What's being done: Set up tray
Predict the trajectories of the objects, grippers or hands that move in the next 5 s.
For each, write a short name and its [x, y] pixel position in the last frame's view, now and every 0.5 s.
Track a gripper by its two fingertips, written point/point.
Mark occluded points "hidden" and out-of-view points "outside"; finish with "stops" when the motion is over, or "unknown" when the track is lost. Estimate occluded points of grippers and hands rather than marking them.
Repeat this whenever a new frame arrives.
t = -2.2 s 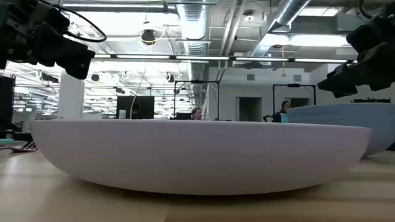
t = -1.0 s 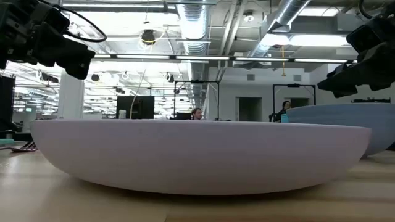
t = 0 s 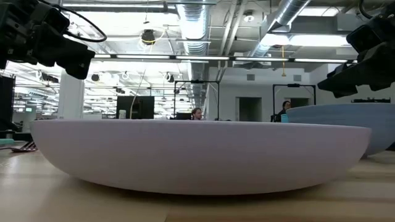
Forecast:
robot's right gripper: [332, 82]/[319, 88] [327, 81]/[315, 86] [318, 85]/[308, 84] [307, 6]/[304, 13] [300, 1]/[301, 8] [304, 58]/[309, 61] [311, 92]/[318, 93] [313, 111]/[320, 111] [306, 119]/[314, 119] [307, 119]/[316, 119] [304, 119]/[312, 119]

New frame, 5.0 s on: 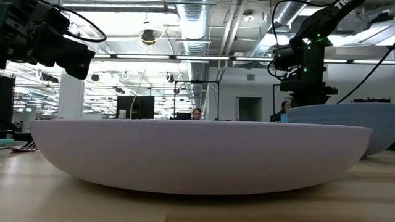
blue mug: [296, 127] [296, 127] [296, 127] [291, 118] [287, 110] [268, 93] [256, 103] [248, 110] [247, 113] [251, 123] [249, 123]
robot's right gripper: [304, 119]/[312, 119] [306, 124]/[314, 124] [305, 124]/[311, 124] [307, 124]/[309, 124] [298, 105]/[300, 105] [282, 89]/[283, 90] [264, 99]/[265, 99] [261, 106]/[261, 106] [259, 107]/[259, 107] [264, 119]/[264, 119] [262, 119]/[262, 119]

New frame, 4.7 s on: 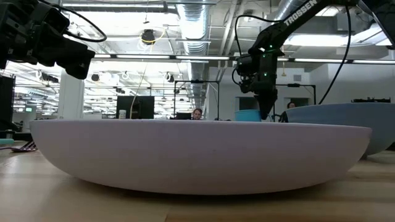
robot's right gripper: [263, 119]/[264, 119] [262, 119]/[262, 119] [262, 119]/[263, 119] [263, 119]/[263, 119] [263, 119]/[264, 119] [262, 119]/[263, 119] [265, 112]/[267, 113] [274, 94]/[277, 96] [261, 68]/[262, 73] [245, 95]/[246, 101] [229, 119]/[232, 122]

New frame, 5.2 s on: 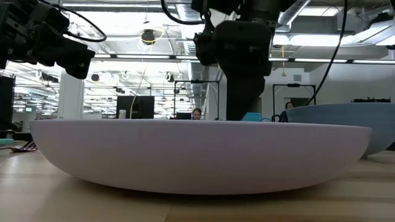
pale lilac plate: [201, 155] [201, 155] [201, 155] [196, 156] [184, 164] [180, 140] [179, 91] [201, 104] [214, 116] [220, 125] [224, 129]
robot's right gripper: [232, 119]/[235, 122] [233, 120]/[238, 123] [238, 140]/[241, 141] [232, 149]/[236, 150] [231, 146]/[231, 146] [212, 110]/[213, 110] [217, 92]/[217, 92] [230, 99]/[230, 99] [238, 112]/[238, 112] [249, 124]/[249, 124] [254, 128]/[256, 128]

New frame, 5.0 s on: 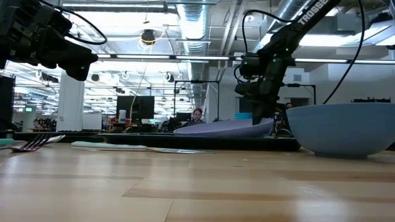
light blue bowl: [345, 129] [345, 129] [345, 129] [345, 129] [345, 129] [345, 129] [345, 129] [345, 129] [345, 129] [342, 124] [337, 115]
robot's right gripper: [254, 128]/[256, 128] [255, 128]/[257, 129] [261, 98]/[264, 99] [308, 69]/[309, 70] [338, 79]/[340, 81] [350, 104]/[348, 104] [336, 108]/[336, 108] [332, 109]/[332, 109] [339, 129]/[339, 129] stops

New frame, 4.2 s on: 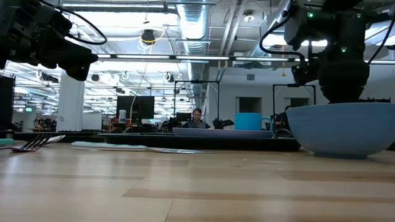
light blue bowl: [345, 129] [340, 120] [336, 111] [331, 102] [282, 80] [241, 86] [232, 112] [227, 116] [224, 118] stops
robot's right gripper: [339, 129]/[339, 129] [339, 129]/[339, 129] [341, 129]/[341, 129] [330, 110]/[330, 110] [290, 81]/[290, 81] [247, 92]/[247, 92] [241, 115]/[241, 115] [234, 119]/[234, 119] stops

